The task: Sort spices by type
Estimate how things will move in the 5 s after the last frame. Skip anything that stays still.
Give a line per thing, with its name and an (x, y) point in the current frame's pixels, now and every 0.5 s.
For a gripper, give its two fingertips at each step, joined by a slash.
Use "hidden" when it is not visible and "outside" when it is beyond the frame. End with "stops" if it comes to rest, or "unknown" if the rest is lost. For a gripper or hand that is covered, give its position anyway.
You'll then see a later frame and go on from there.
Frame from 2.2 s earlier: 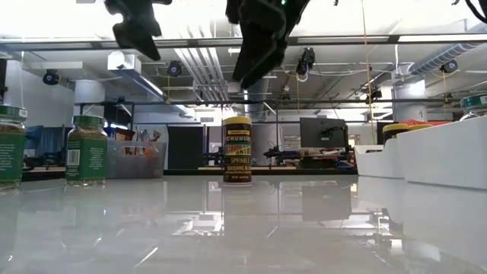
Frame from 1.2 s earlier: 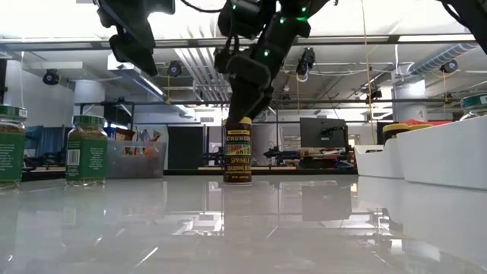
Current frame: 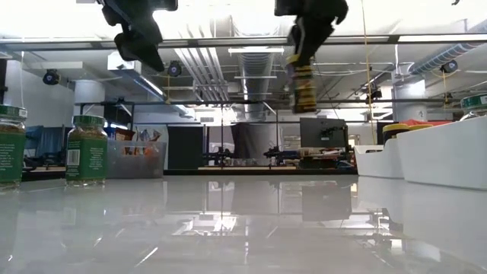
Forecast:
yellow-lidded jalapeno seasoning bottle: (302, 84) (343, 103) (377, 137) (378, 144) (379, 149) (380, 153) stops
robot's left gripper: (161, 70)/(158, 44) (174, 67)/(175, 43) (183, 62)/(187, 37) (191, 57)/(196, 32) (194, 56)/(199, 31) (194, 57)/(200, 34) (194, 58)/(201, 35) (195, 58)/(201, 36) (195, 59)/(202, 37) (194, 59)/(201, 38) (179, 43)/(183, 25)
robot's right gripper: (299, 66)/(294, 71) (348, 86)/(346, 85) (374, 119)/(370, 118) (376, 125)/(371, 124) (377, 136)/(372, 136) (379, 137)/(373, 137) (376, 127)/(371, 127) (363, 122)/(374, 124) (368, 141)/(379, 142) (371, 143)/(375, 143) (360, 135)/(369, 136)

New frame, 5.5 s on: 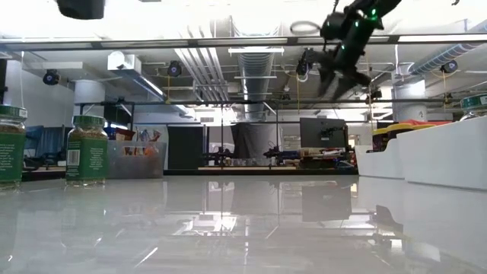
yellow-lidded onion seasoning bottle: hidden hidden hidden hidden hidden hidden hidden hidden hidden (155, 114) (166, 124)
robot's left gripper: (94, 17)/outside outside outside outside outside outside outside outside outside (113, 85)/(142, 82) (163, 120)/(188, 115)
robot's right gripper: (322, 97)/(333, 102) (295, 71)/(304, 78) (284, 61)/(293, 70) (283, 59)/(293, 69) (283, 59)/(293, 69) (287, 63)/(297, 72) (288, 63)/(297, 72) (288, 64)/(295, 71) (303, 46)/(306, 52) outside/(334, 12) outside/(352, 6)

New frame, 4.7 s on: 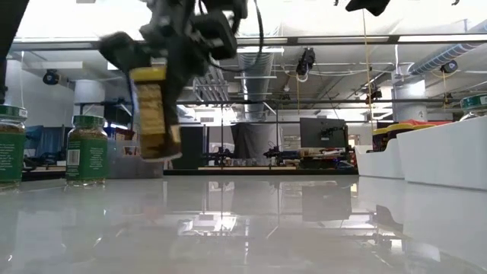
yellow-lidded onion seasoning bottle: (155, 114) (173, 130) (184, 140) (187, 147) (190, 147) (193, 147) (224, 146) (252, 147) (258, 147) stops
robot's left gripper: (136, 105)/(163, 102) (161, 129)/(186, 125) (171, 131)/(198, 124) (178, 130)/(209, 123) (189, 94)/(218, 84) (133, 94)/(154, 94) (171, 114)/(199, 107) (211, 119)/(242, 109) (224, 98)/(250, 86) (227, 73)/(248, 60) (172, 81)/(187, 69)
robot's right gripper: outside/(346, 8) outside/(348, 8) outside/(341, 11) outside/(337, 9) outside/(337, 10) outside/(344, 14) outside/(347, 16) outside/(347, 16) (357, 1)/(347, 22) (332, 12)/(327, 31) (281, 38)/(288, 54)

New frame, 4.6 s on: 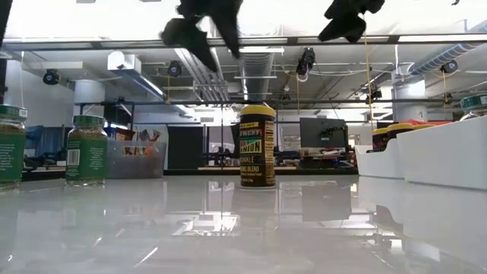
yellow-lidded onion seasoning bottle: (258, 147) (258, 147) (258, 147) (258, 147) (259, 147) (259, 147) (260, 148) (260, 148) (260, 148) (262, 145) (286, 98)
robot's left gripper: (218, 71)/(237, 59) (167, 82)/(182, 68) (155, 84)/(169, 69) (154, 92)/(168, 77) (153, 92)/(168, 77) (153, 92)/(168, 77) (154, 91)/(168, 77) (159, 90)/(168, 78) (157, 93)/(166, 82) stops
robot's right gripper: (326, 17)/(321, 36) (267, 32)/(277, 50) (247, 67)/(254, 75) (240, 92)/(240, 92) (241, 97)/(242, 97) (242, 106)/(242, 106) (252, 78)/(252, 78) (260, 87)/(268, 96) (250, 115)/(269, 123) (252, 120)/(268, 127) (273, 75)/(277, 82)

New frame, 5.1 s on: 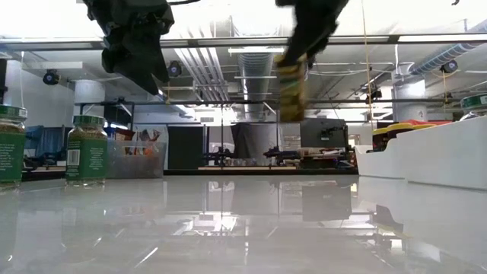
yellow-lidded onion seasoning bottle: (291, 88) (369, 66) (407, 67) (409, 93) (404, 107) (400, 112) (397, 115) (388, 115) (388, 122) (385, 136) (383, 144)
robot's left gripper: (157, 93)/(165, 83) (157, 92)/(165, 81) (169, 85)/(178, 71) (190, 65)/(198, 42) (185, 57)/(188, 30) (181, 56)/(180, 27) (181, 57)/(179, 29) (181, 56)/(179, 29) (176, 60)/(172, 35) (175, 62)/(168, 38) (172, 64)/(164, 41)
robot's right gripper: (284, 66)/(285, 72) (383, 44)/(370, 44) (411, 52)/(399, 50) (410, 81)/(400, 77) (402, 93)/(400, 88) (394, 93)/(398, 90) (390, 95)/(396, 93) (379, 100)/(391, 96) (377, 107)/(390, 102) (373, 122)/(388, 118) (368, 133)/(385, 130)

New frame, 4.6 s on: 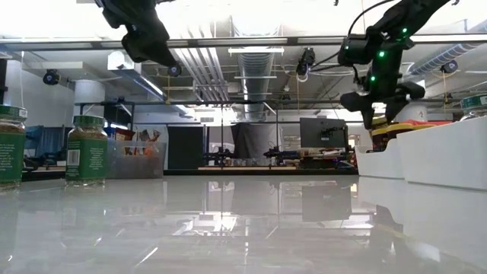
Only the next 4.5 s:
yellow-lidded onion seasoning bottle: (384, 139) (382, 146) (382, 149) (383, 149) (383, 149) (384, 149) (384, 149) (384, 149) (388, 147) (396, 141)
robot's left gripper: (173, 64)/(165, 41) (172, 64)/(164, 41) (168, 62)/(158, 35) (166, 60)/(155, 32) (167, 60)/(154, 33) (165, 58)/(150, 32) (165, 62)/(149, 38) (164, 63)/(148, 39) (164, 63)/(149, 39) (162, 60)/(146, 35)
robot's right gripper: (370, 126)/(385, 123) (367, 133)/(384, 131) (364, 140)/(382, 138) (363, 139)/(385, 136) (365, 132)/(391, 131) (371, 136)/(396, 135) (370, 135)/(390, 135) (372, 136)/(389, 136) (377, 134)/(395, 131) (386, 129)/(404, 124)

